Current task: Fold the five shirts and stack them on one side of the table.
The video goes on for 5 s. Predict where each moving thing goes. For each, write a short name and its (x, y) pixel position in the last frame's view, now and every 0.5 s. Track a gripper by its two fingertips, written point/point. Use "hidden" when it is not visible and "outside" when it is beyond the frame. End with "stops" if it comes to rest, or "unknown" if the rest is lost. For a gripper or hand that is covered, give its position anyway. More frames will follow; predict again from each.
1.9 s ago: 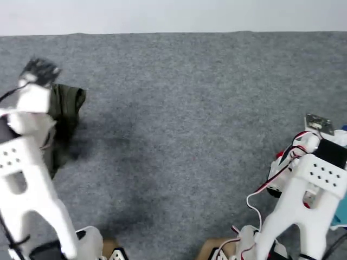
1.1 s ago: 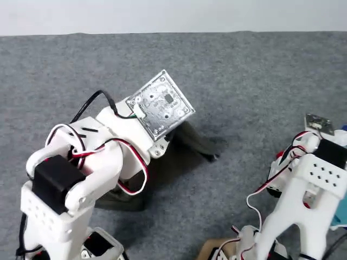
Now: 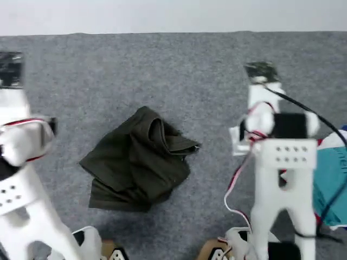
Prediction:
dark olive green shirt: (139, 161) (139, 161) (139, 161) (139, 161) (139, 161) (139, 161) (140, 161) (161, 142) (189, 121) (217, 107) (217, 94)
left gripper: (53, 122)/(24, 126) outside outside outside outside outside outside outside (52, 146)/(40, 147) (77, 142)/(66, 140) (78, 142)/(67, 140)
right gripper: (243, 147)/(255, 146) (165, 135)/(177, 129) (115, 143)/(125, 133) (95, 164)/(100, 154) (98, 155)/(102, 146) (107, 138)/(110, 132) (116, 121)/(119, 117) (181, 81)/(184, 77) (249, 42)/(253, 39) (266, 28)/(272, 26) (242, 5)/(251, 4)

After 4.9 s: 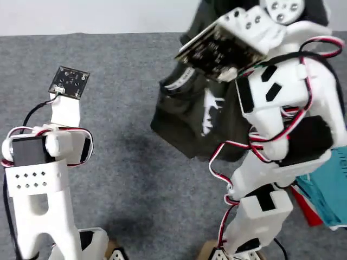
dark olive green shirt: (217, 92) (218, 100) (223, 106) (223, 106) (223, 106) (221, 107) (221, 107) (223, 105) (226, 103) (228, 102) (230, 101)
left gripper: (77, 142)/(66, 140) (80, 143)/(69, 141) (120, 117)/(102, 113) (158, 100)/(144, 95) (193, 101)/(180, 93) (212, 110)/(199, 101) (212, 111)/(199, 103) (206, 110)/(193, 102) (206, 105)/(192, 97) (205, 99)/(191, 93) (205, 101)/(191, 95)
right gripper: (239, 3)/(249, 1) (254, 16)/(259, 14) (260, 41)/(265, 39) (261, 42)/(265, 40) (257, 46)/(262, 43) (233, 51)/(238, 47) (224, 47)/(228, 44) (240, 34)/(245, 31) (264, 28)/(269, 26) (288, 23)/(293, 21) (299, 27)/(304, 25)

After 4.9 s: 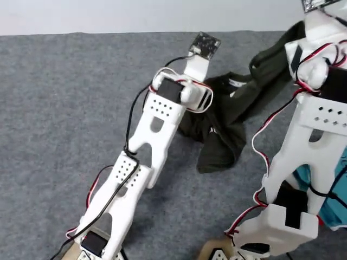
dark olive green shirt: (230, 101) (229, 101) (229, 102) (229, 102) (229, 102) (227, 103) (209, 103) (176, 135) (174, 138) (173, 140) (171, 143)
left gripper: (204, 98)/(190, 92) (209, 112)/(197, 105) (215, 126)/(205, 118) (182, 81)/(168, 75) (211, 126)/(197, 117) (202, 140)/(197, 136) (164, 115)/(159, 113) (120, 145)/(115, 143) (127, 139)/(118, 137) (133, 133)/(121, 131) (140, 127)/(125, 125)
right gripper: (300, 26)/(306, 24) (294, 29)/(299, 28) (287, 32)/(293, 31) (287, 32)/(293, 31) (287, 32)/(293, 31) (287, 32)/(293, 31) (295, 35)/(300, 33) (255, 67)/(260, 65) (253, 67)/(258, 65) (250, 67)/(256, 65) (248, 67)/(254, 65)

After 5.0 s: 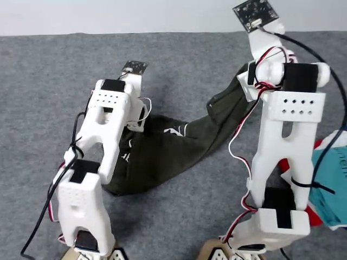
dark olive green shirt: (171, 143) (171, 144) (171, 139) (169, 124) (168, 108) (168, 121) (168, 135) (168, 144) (167, 141) (163, 123) (158, 122)
left gripper: (140, 127)/(125, 125) (141, 131)/(131, 129) (139, 127)/(133, 125) (134, 110)/(128, 108) (129, 93)/(124, 91) (134, 111)/(126, 108) (138, 128)/(128, 124) (142, 140)/(130, 136) (139, 133)/(132, 130) (103, 106)/(98, 104) (81, 106)/(73, 104)
right gripper: (248, 67)/(254, 65) (248, 69)/(254, 67) (248, 70)/(254, 68) (248, 70)/(254, 68) (248, 70)/(254, 68) (248, 70)/(254, 68) (248, 70)/(254, 68) (248, 70)/(254, 68) (248, 70)/(254, 68) (258, 68)/(263, 66) (267, 65)/(272, 62)

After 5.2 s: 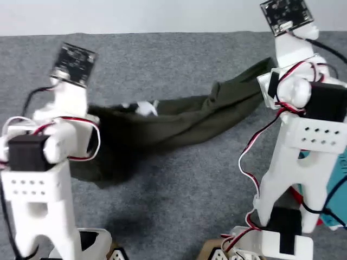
dark olive green shirt: (157, 129) (175, 146) (175, 148) (175, 148) (174, 148) (174, 148) (173, 148) (170, 147) (157, 137) (149, 135) (165, 158)
left gripper: (81, 116)/(72, 114) (112, 152)/(93, 147) (148, 152)/(132, 144) (158, 154)/(144, 145) (155, 150)/(141, 142) (150, 146)/(139, 140) (144, 143)/(137, 138) (127, 136)/(122, 133) (64, 115)/(56, 114) (12, 108)/(2, 109) (6, 156)/(0, 157)
right gripper: (269, 63)/(274, 61) (262, 73)/(268, 70) (253, 77)/(259, 75) (252, 78)/(258, 76) (252, 78)/(258, 76) (253, 77)/(258, 75) (253, 77)/(258, 75) (258, 76)/(264, 75) (280, 73)/(288, 75) (303, 74)/(313, 78) (334, 89)/(341, 91)

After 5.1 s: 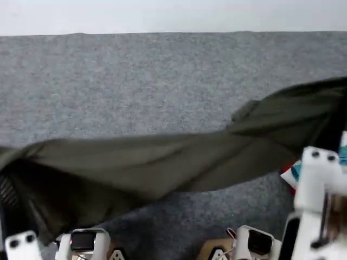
dark olive green shirt: (168, 162) (195, 190) (182, 171) (182, 155) (188, 149) (188, 141) (185, 135) (181, 128) (179, 126) (182, 135) (183, 148)
left gripper: (4, 165)/(0, 167) (1, 201)/(0, 206) (0, 176)/(0, 184) (1, 150)/(0, 156) (15, 128)/(3, 125) (53, 111)/(44, 109) (77, 95)/(70, 93) (90, 74)/(85, 71) (99, 67)/(93, 64) (99, 84)/(94, 82) (107, 121)/(103, 118)
right gripper: (340, 92)/(346, 93) (346, 127)/(346, 138) (346, 89)/(346, 100) (346, 80)/(346, 91) (344, 47)/(346, 53) (301, 32)/(309, 33) (269, 34)/(276, 34) (256, 29)/(262, 28) (247, 30)/(252, 29) (244, 45)/(249, 44) (234, 90)/(239, 88)

